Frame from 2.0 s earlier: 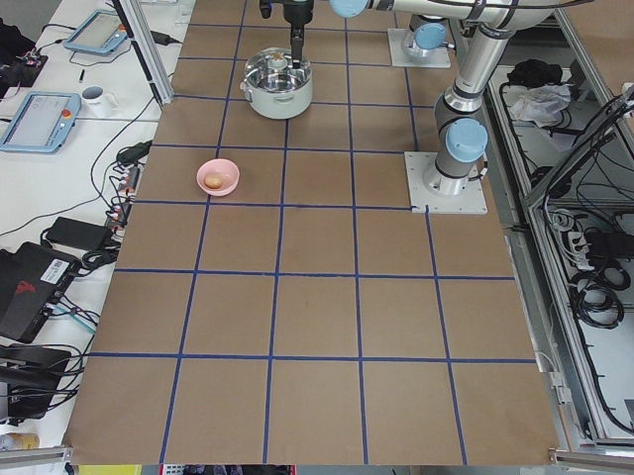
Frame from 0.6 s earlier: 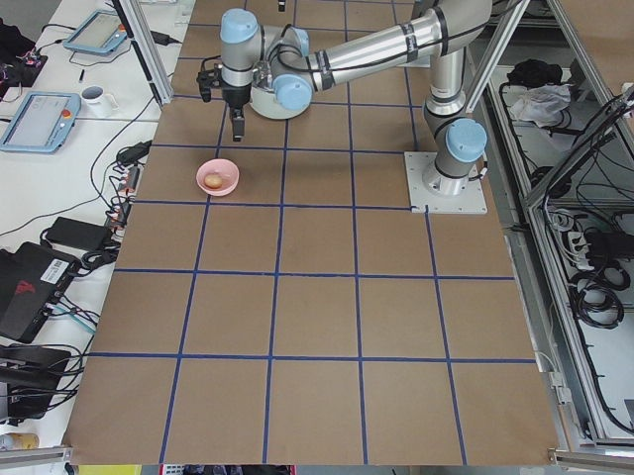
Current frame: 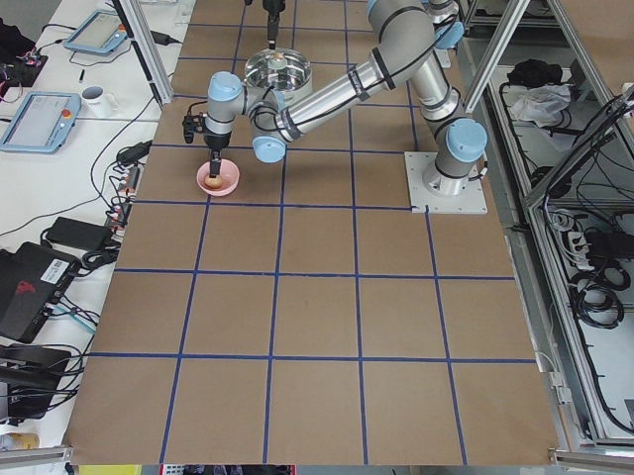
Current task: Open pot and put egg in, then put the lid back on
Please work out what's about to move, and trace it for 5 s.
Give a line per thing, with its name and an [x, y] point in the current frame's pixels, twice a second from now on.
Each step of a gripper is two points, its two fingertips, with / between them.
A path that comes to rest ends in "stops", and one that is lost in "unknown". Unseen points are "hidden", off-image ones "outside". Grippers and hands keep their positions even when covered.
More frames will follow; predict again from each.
brown egg: [213, 181] [212, 181] [212, 182] [211, 182] [216, 170] [220, 158] [232, 120] [255, 78] [279, 88] hidden hidden
glass pot lid: [277, 68] [277, 68] [277, 68] [278, 68] [282, 41] [287, 14] hidden hidden hidden hidden hidden
robot's left gripper: [212, 178]/[212, 157] [213, 186]/[213, 166] [216, 190]/[216, 170] [217, 188]/[217, 177] [218, 187]/[217, 178] [221, 173]/[221, 164] [238, 123]/[238, 114] [264, 76]/[264, 68] [272, 73]/[274, 61] [281, 62]/[282, 43] [304, 59]/[303, 42]
robot's right gripper: [274, 52]/[277, 39] [275, 64]/[278, 51] [276, 67]/[279, 54] [276, 66]/[278, 59] [279, 52]/[281, 45] [284, 12]/[284, 5] outside outside outside outside outside

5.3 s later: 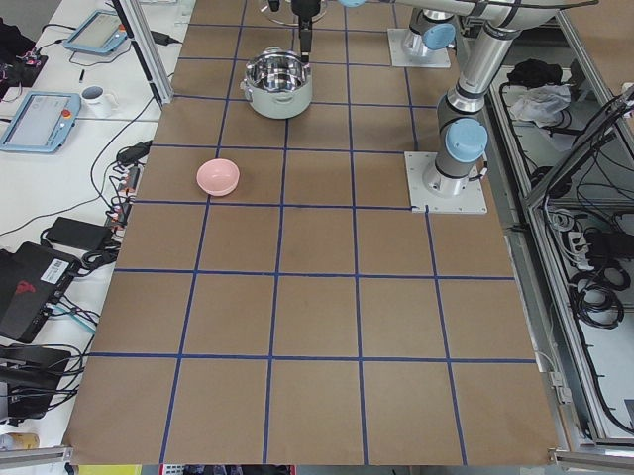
glass pot lid: [293, 7] [286, 33] [280, 47] [279, 56] [279, 64] stops
robot's right gripper: [292, 0]/outside [287, 28]/[286, 21] [280, 44]/[280, 37] [277, 56]/[277, 49] [278, 62]/[278, 56] stops

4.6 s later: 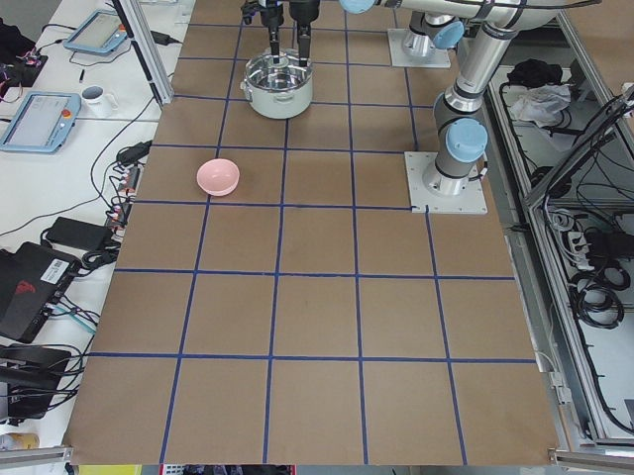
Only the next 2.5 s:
robot's right gripper: [279, 65]/[278, 59] [279, 64]/[278, 54] [282, 42]/[282, 30] outside outside outside

